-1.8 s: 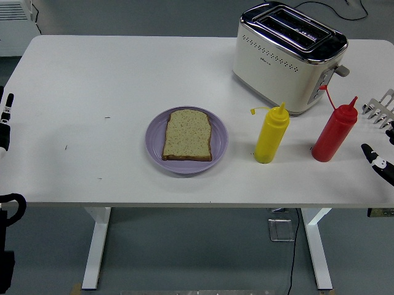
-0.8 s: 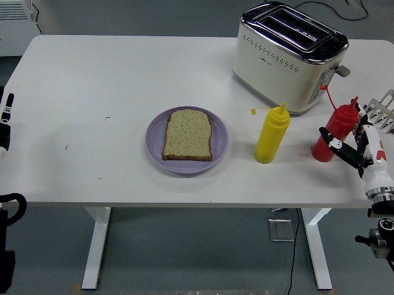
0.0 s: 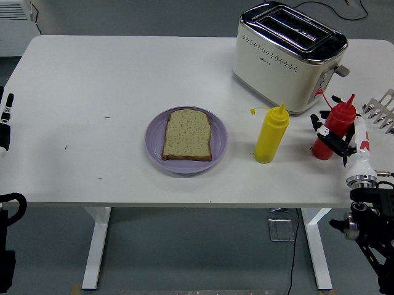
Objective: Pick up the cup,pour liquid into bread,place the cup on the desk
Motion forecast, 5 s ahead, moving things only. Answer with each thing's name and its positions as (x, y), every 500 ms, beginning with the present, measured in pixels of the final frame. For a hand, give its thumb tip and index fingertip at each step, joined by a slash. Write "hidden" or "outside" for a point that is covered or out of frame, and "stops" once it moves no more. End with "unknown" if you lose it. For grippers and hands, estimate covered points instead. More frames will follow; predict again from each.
red squeeze bottle: (334, 130) (342, 130) (347, 132) (355, 126) (366, 101) (369, 67) (339, 40) (299, 27) (275, 17) (267, 18) (270, 9)
right robot hand: (313, 116)/(333, 98) (324, 115)/(331, 109) (329, 114)/(334, 117) (337, 106)/(340, 113) (346, 80)/(350, 88) (343, 49)/(346, 50) (313, 44)/(327, 17) (285, 40)/(294, 5) (273, 33)/(269, 2) (268, 33)/(259, 2) (272, 22)/(263, 1)

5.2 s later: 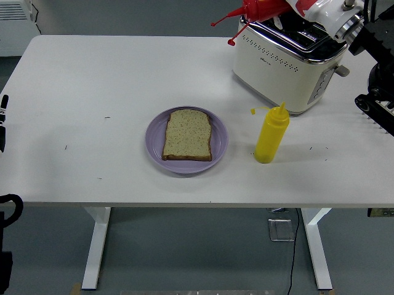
red squeeze bottle: (272, 4) (252, 55) (282, 2) (350, 22) (386, 73) (380, 100) (362, 113) (357, 124) (362, 130) (365, 135) (362, 138)
right robot hand: (275, 16)/(266, 0) (250, 69)/(237, 42) (275, 14)/(277, 0) (322, 13)/(333, 14) (376, 39)/(382, 47) (366, 76)/(370, 84) (345, 93)/(349, 100) (342, 104)/(345, 111) (346, 116)/(351, 113) (347, 122)/(352, 119) (345, 124)/(358, 114)

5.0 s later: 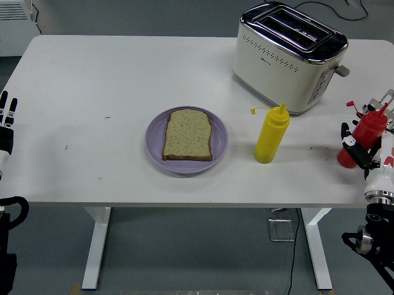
right robot hand: (345, 124)/(358, 114) (347, 128)/(377, 109) (366, 142)/(389, 129) outside outside outside outside outside outside outside outside

